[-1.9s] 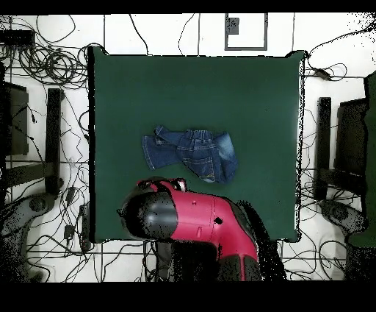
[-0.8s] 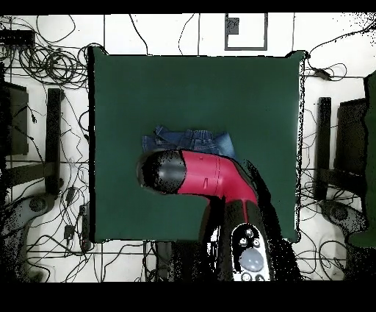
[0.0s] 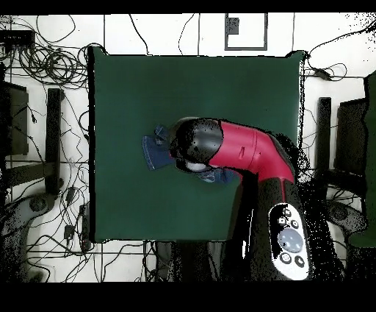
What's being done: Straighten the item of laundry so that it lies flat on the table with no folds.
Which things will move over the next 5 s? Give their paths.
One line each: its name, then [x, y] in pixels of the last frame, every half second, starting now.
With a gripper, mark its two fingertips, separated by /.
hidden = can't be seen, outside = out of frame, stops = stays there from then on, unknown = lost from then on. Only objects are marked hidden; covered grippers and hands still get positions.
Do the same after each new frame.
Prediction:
gripper: [187, 149]/[201, 150] [195, 138]/[208, 139] [192, 131]/[205, 132] [193, 128]/[206, 129] [206, 126]/[218, 128] [212, 126]/[225, 128] [206, 124]/[218, 125] [202, 121]/[214, 122] [199, 125]/[211, 126] [195, 133]/[206, 133] [197, 135]/[208, 136]

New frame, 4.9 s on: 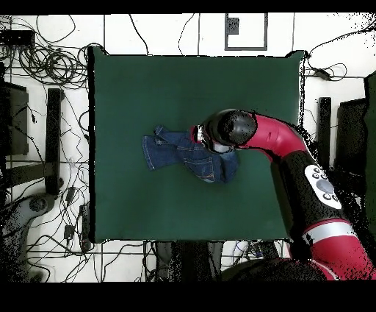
gripper: [196, 135]/[207, 136] [200, 138]/[211, 138] [201, 137]/[212, 137] [201, 132]/[212, 132] [198, 132]/[209, 132] [196, 132]/[206, 132] [197, 133]/[197, 133] [197, 133]/[197, 133] [196, 133]/[196, 133] [190, 139]/[190, 139] [183, 154]/[183, 153]

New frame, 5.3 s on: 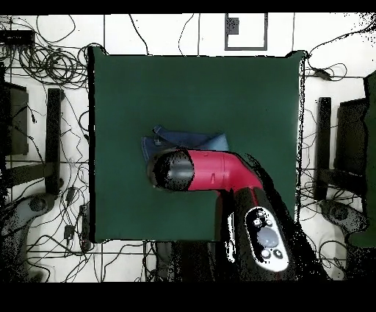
blue denim jeans: [187, 156] [186, 158] [186, 161] [184, 164] [183, 167] [180, 171] [178, 177] [175, 184] stops
gripper: [175, 160]/[175, 160] [171, 169]/[171, 169] [173, 177]/[174, 177] [170, 183]/[170, 184] [169, 190]/[169, 190] [169, 200]/[169, 200] [168, 212]/[169, 212] [167, 223]/[168, 223] [169, 232]/[170, 232] [170, 236]/[170, 236] [175, 225]/[175, 226]

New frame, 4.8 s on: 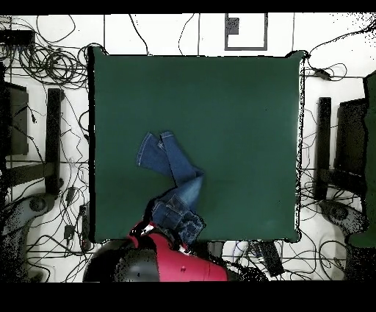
blue denim jeans: [173, 188] [176, 184] [177, 180] [179, 176] [184, 177] [192, 184] [201, 191] [205, 191] [208, 191] [210, 190] [211, 189]
gripper: [171, 231]/[171, 232] [179, 218]/[179, 218] [186, 204]/[187, 204] [192, 191]/[192, 191] [207, 189]/[207, 189] [246, 208]/[246, 209] [266, 223]/[266, 223] [264, 217]/[264, 217] [281, 208]/[282, 208] [289, 207]/[289, 207] [288, 202]/[288, 203]

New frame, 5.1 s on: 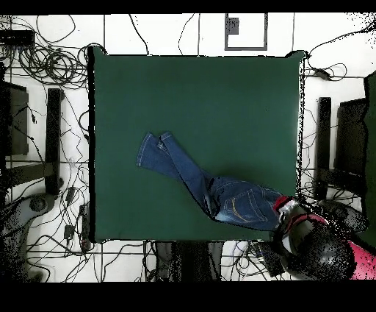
blue denim jeans: [211, 189] [212, 188] [212, 187] [213, 185] [212, 181] stops
gripper: [288, 202]/[288, 202] [290, 199]/[291, 200] [289, 199]/[289, 199] [285, 193]/[292, 199] [285, 192]/[295, 200] [284, 191]/[294, 199] [264, 182]/[275, 189] [235, 180]/[245, 186] [218, 183]/[227, 187] stops

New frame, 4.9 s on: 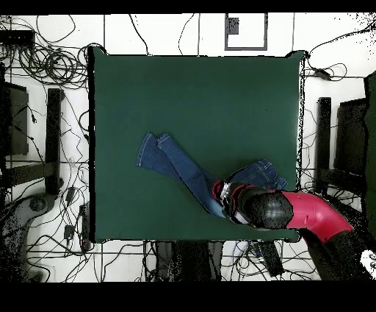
gripper: [217, 185]/[227, 189] [209, 188]/[219, 192] [201, 199]/[212, 202] [201, 206]/[212, 209] [209, 209]/[219, 212] [214, 213]/[225, 215] [212, 213]/[222, 216] [206, 216]/[216, 218] [206, 216]/[216, 218] [215, 212]/[225, 214] [219, 208]/[229, 210]

